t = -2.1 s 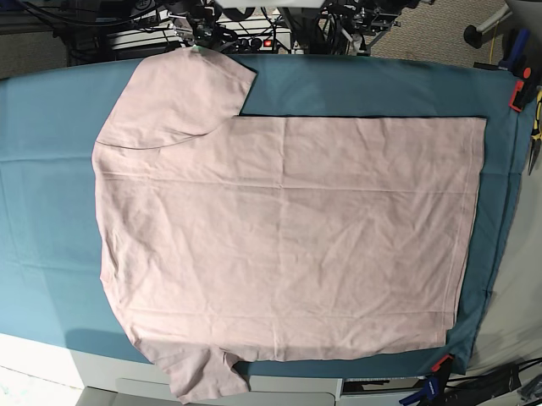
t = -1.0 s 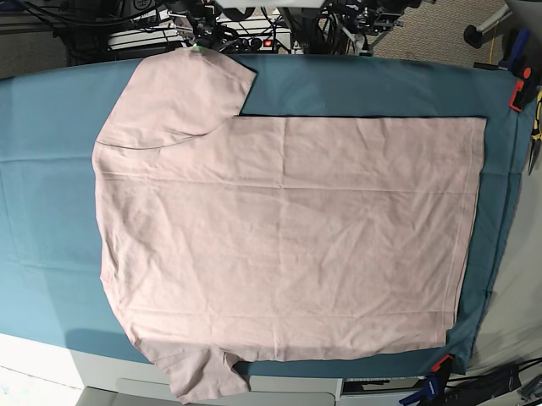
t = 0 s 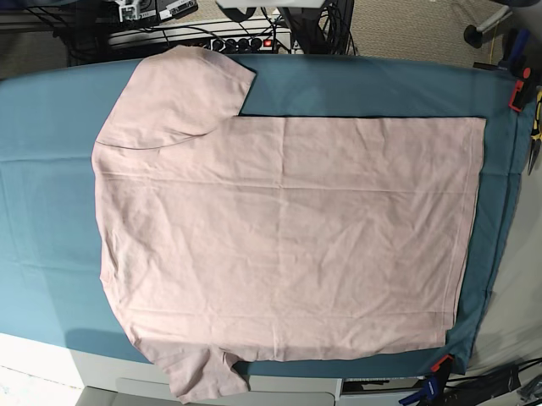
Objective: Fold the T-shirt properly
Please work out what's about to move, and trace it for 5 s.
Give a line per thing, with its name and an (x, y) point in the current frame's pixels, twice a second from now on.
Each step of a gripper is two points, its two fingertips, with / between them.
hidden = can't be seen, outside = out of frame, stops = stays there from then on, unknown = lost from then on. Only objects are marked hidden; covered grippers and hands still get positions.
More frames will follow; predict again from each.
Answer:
robot's left gripper: outside outside (412, 36)/(411, 35) (413, 46)/(412, 45) (409, 43)/(408, 42) (409, 48)/(408, 47) (412, 59)/(410, 57) (458, 110)/(443, 100) (499, 154)/(486, 149) (503, 145)/(492, 146) (486, 138)/(479, 139)
robot's right gripper: outside (87, 36)/(86, 36) (56, 88)/(56, 88) (94, 75)/(94, 75) (92, 98)/(83, 94) (143, 94)/(134, 87) (153, 89)/(151, 88) stops

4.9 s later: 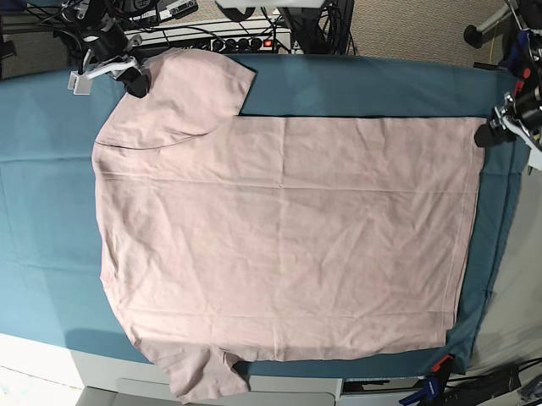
pale pink T-shirt: (271, 228) (272, 226) (274, 219) (274, 189) (272, 166) (271, 165) (274, 174) (273, 184) (272, 194) stops
robot's left gripper: (489, 143)/(482, 145) (479, 130)/(478, 131) (481, 124)/(480, 124) (491, 104)/(490, 104) (476, 41)/(475, 41) (477, 48)/(476, 48) (479, 101)/(478, 100) (485, 129)/(484, 129) (492, 139)/(491, 139) (497, 143)/(496, 143) (499, 157)/(497, 156)
robot's right gripper: (150, 86)/(150, 86) (152, 88)/(151, 87) (151, 76)/(150, 76) (123, 41)/(122, 41) (118, 18)/(117, 18) (126, 21)/(125, 21) (121, 82)/(120, 82) (148, 148)/(147, 148) (144, 179)/(143, 179) (140, 188)/(139, 187) (139, 187)/(138, 186)

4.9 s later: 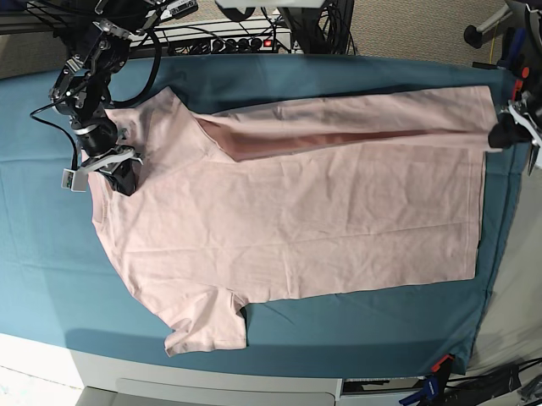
robot's left gripper: (498, 150)/(496, 150) (500, 160)/(499, 160) (510, 163)/(489, 159) (510, 163)/(489, 159) (510, 162)/(489, 158) (509, 162)/(490, 158) (509, 162)/(490, 158) (509, 162)/(490, 158) (507, 151)/(488, 147) (488, 147)/(471, 142) (486, 149)/(470, 143)
robot's right gripper: (139, 187)/(138, 186) (139, 187)/(138, 186) (139, 188)/(120, 183) (128, 157)/(114, 151) (139, 128)/(129, 119) (138, 146)/(137, 145) (170, 212)/(169, 212) (164, 233)/(148, 232) (85, 186)/(68, 181) (67, 136)/(60, 126) (110, 143)/(105, 135)

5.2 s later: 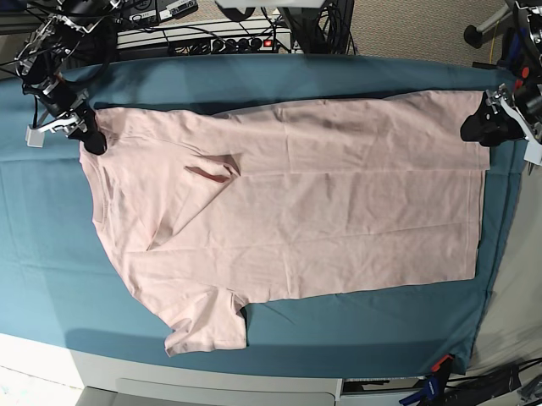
pale pink T-shirt: (273, 201) (273, 201) (273, 201) (273, 201) (273, 201) (273, 201) (273, 201) (273, 201) (273, 201) (275, 198) (279, 183)
robot's left gripper: (485, 147)/(469, 142) (500, 116)/(483, 113) (505, 103)/(490, 104) (498, 106)/(483, 108) (493, 108)/(482, 110) (494, 106)/(482, 107) (473, 112)/(461, 112) (445, 110)/(437, 110) (445, 109)/(442, 109) (455, 106)/(455, 106) (461, 102)/(461, 102)
robot's right gripper: (113, 141)/(108, 134) (112, 134)/(110, 132) (112, 134)/(110, 132) (113, 134)/(111, 132) (113, 134)/(111, 132) (113, 134)/(111, 132) (113, 134)/(111, 132) (113, 135)/(111, 133) (113, 134)/(111, 132) (113, 126)/(112, 126) (104, 97)/(103, 97)

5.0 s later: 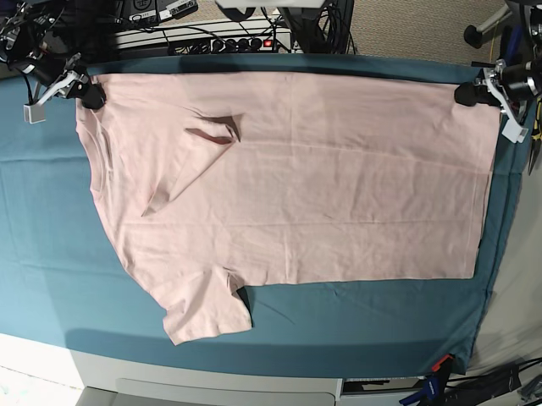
robot's left gripper: (461, 102)/(461, 102) (461, 97)/(460, 97) (463, 99)/(452, 96) (491, 100)/(478, 96) outside/(533, 134) outside outside outside outside outside/(533, 203) (501, 272)/(485, 273)
robot's right gripper: (104, 97)/(103, 97) (105, 93)/(104, 92) (105, 93)/(95, 91) (104, 93)/(95, 91) (26, 127)/(12, 126) (27, 228)/(16, 221) (83, 303)/(74, 293) (111, 268)/(101, 259) (138, 266)/(131, 260) (136, 257)/(135, 256) (136, 257)/(135, 256)

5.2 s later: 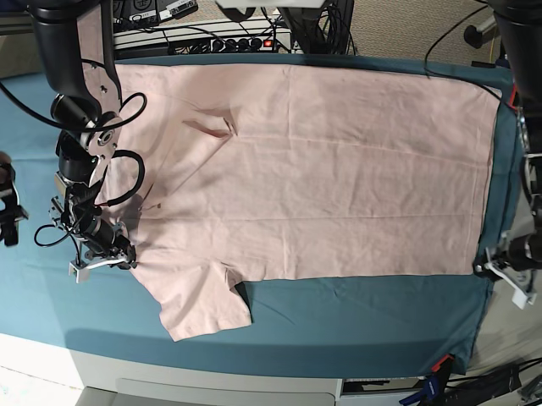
pale pink T-shirt: (277, 177) (277, 177) (277, 177) (277, 177) (277, 177) (277, 177) (280, 176) (278, 155) (274, 146) (275, 142) (276, 140)
robot's left gripper: (489, 271)/(475, 275) (462, 265)/(447, 268) (486, 254)/(471, 258) (458, 261)/(446, 265) (457, 269)/(448, 271) (452, 270)/(451, 270) (477, 274)/(477, 274) (489, 220)/(489, 220) (487, 206)/(486, 206) (484, 185)/(483, 185) (490, 189)/(480, 193)
robot's right gripper: (136, 257)/(135, 256) (137, 256)/(136, 255) (138, 253)/(137, 253) (138, 254)/(137, 253) (138, 254)/(137, 253) (138, 253)/(137, 253) (137, 238)/(136, 238) (125, 198)/(123, 198) (123, 170)/(122, 170) (111, 159)/(110, 159) (121, 149)/(103, 153)

